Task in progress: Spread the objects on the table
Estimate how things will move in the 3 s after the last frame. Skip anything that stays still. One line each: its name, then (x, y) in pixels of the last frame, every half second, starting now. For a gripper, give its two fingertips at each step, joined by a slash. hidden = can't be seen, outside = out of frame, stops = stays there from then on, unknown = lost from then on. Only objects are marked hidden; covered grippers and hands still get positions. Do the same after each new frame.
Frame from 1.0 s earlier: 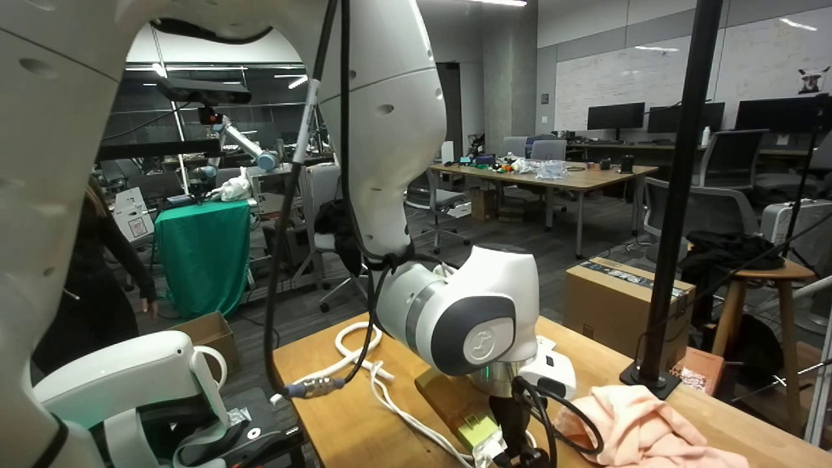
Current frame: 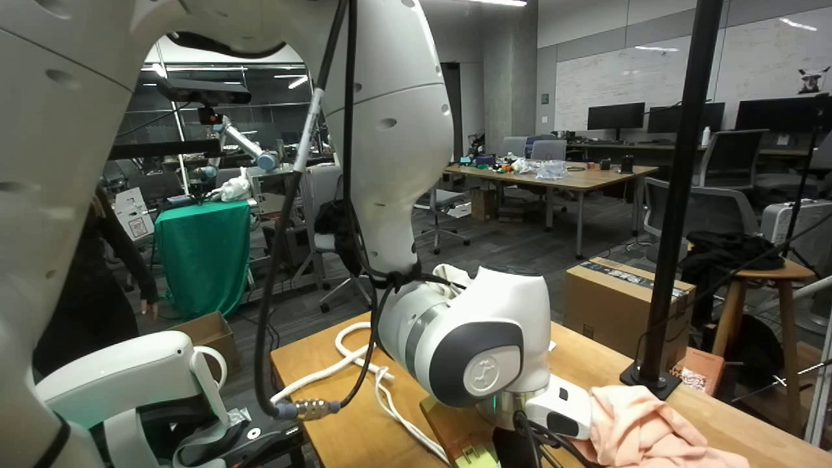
thin white cord: (417, 430) (410, 431) (407, 433) (406, 434) (418, 436) (437, 438) (455, 441)
gripper: outside outside outside outside outside (532, 387)/(470, 369) (521, 279)/(460, 275)

